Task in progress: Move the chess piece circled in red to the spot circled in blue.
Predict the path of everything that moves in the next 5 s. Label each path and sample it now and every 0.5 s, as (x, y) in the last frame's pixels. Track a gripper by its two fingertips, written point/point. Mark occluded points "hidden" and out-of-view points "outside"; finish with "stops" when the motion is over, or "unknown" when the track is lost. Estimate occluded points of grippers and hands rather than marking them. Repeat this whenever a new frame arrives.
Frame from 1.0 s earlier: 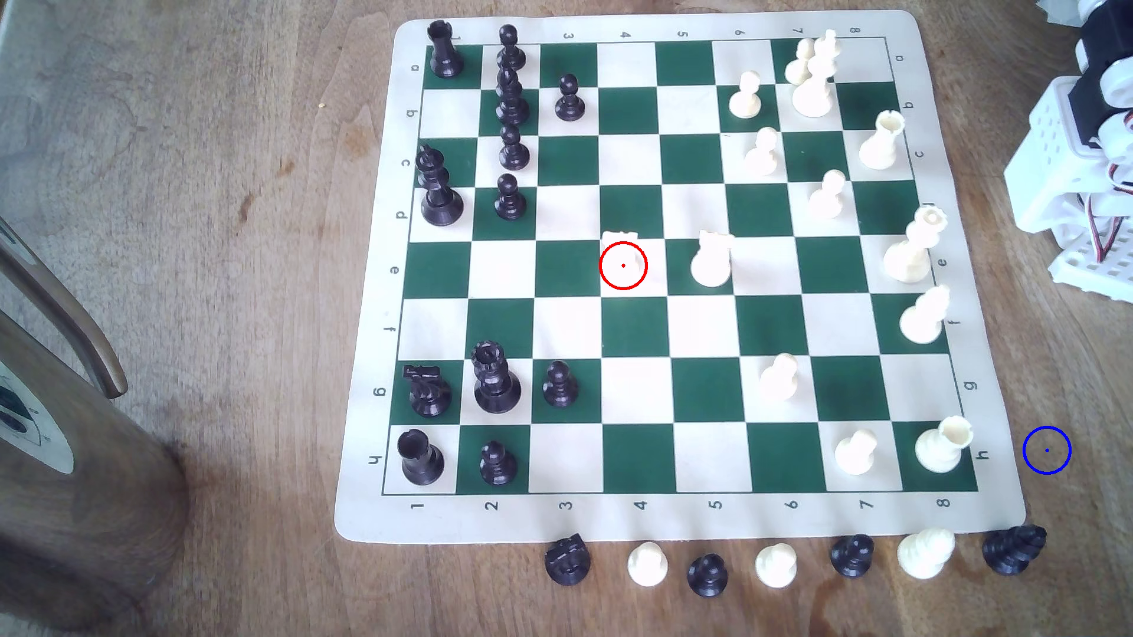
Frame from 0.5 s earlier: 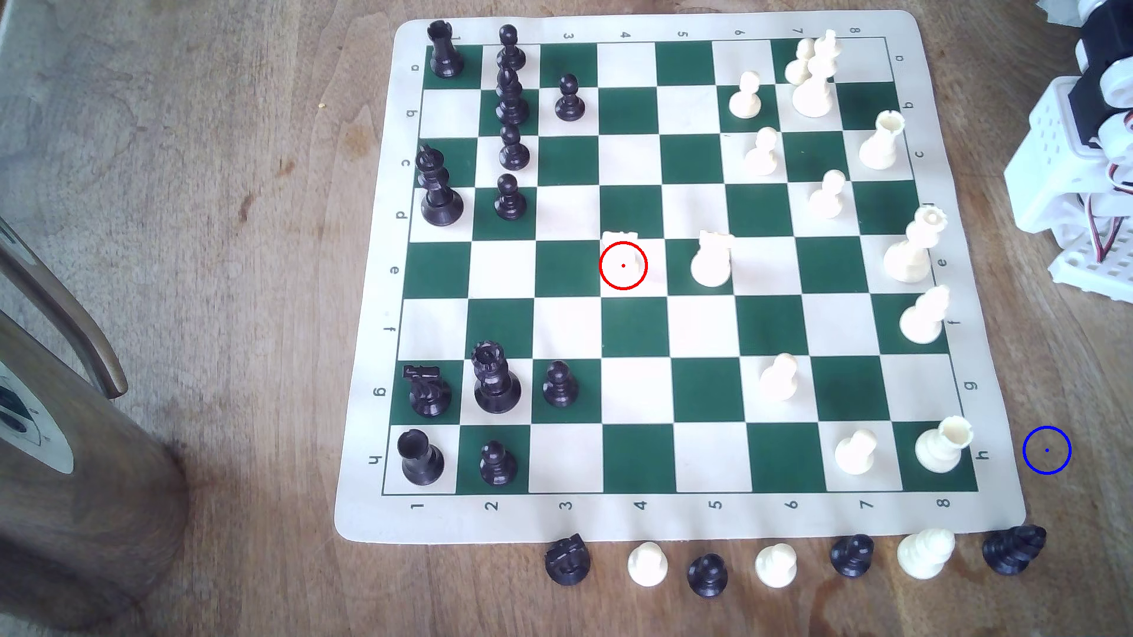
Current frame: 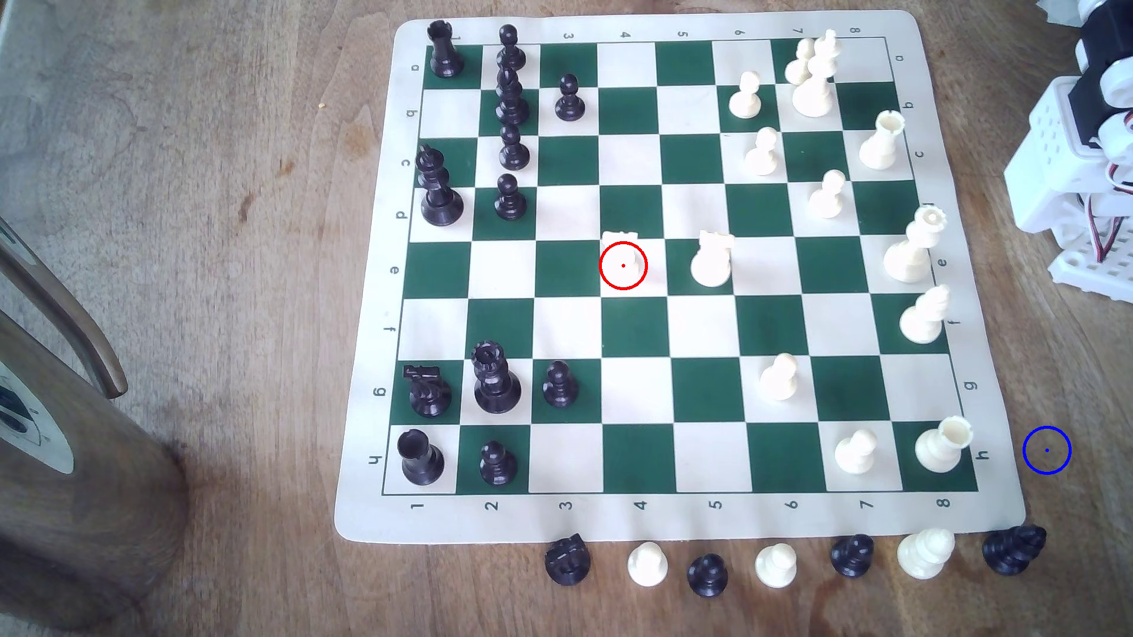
white gripper with orange tips: outside outside outside (635, 198)/(644, 239) (622, 193)/(622, 234) (612, 189)/(607, 230) (612, 210)/(608, 250) (606, 215)/(601, 253) (620, 225)/(615, 259) (615, 219)/(612, 246) (610, 213)/(610, 233)

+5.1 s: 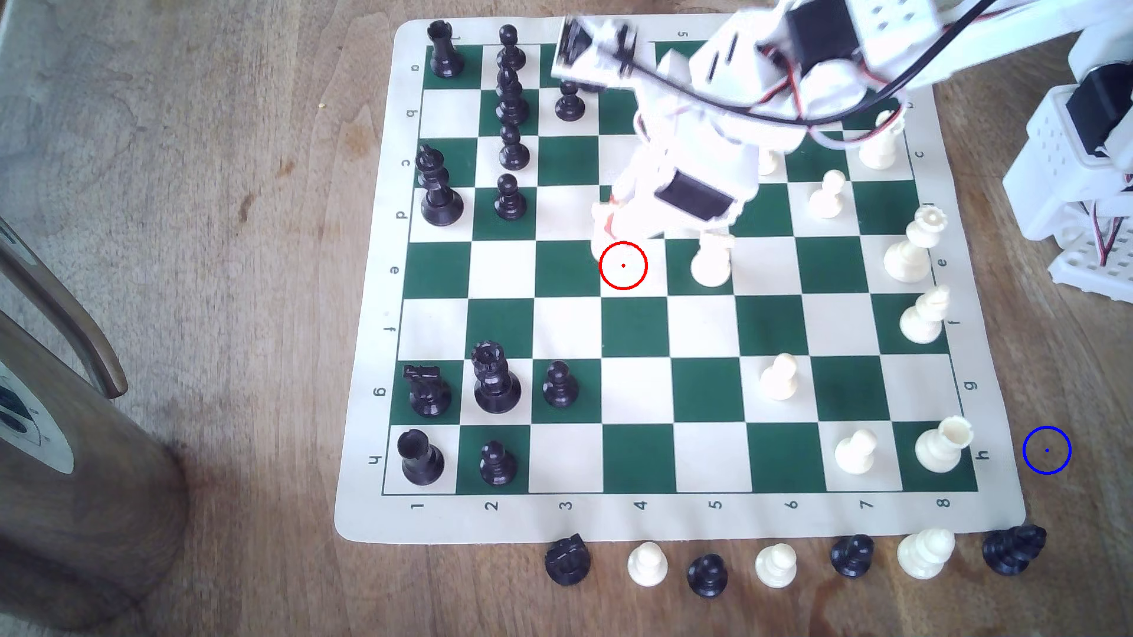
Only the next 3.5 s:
white knight chess piece: (611, 237) (752, 229) (944, 268) (1031, 305) (1039, 342) (1049, 398) (1046, 427) (1046, 437)
white gripper with orange tips: (609, 212)/(609, 230) (753, 193)/(764, 220) (944, 229)/(966, 253) (1024, 271)/(1054, 289) (1027, 310)/(1059, 327) (1035, 377)/(1069, 391) (1033, 408)/(1065, 422) (1030, 418)/(1064, 432)

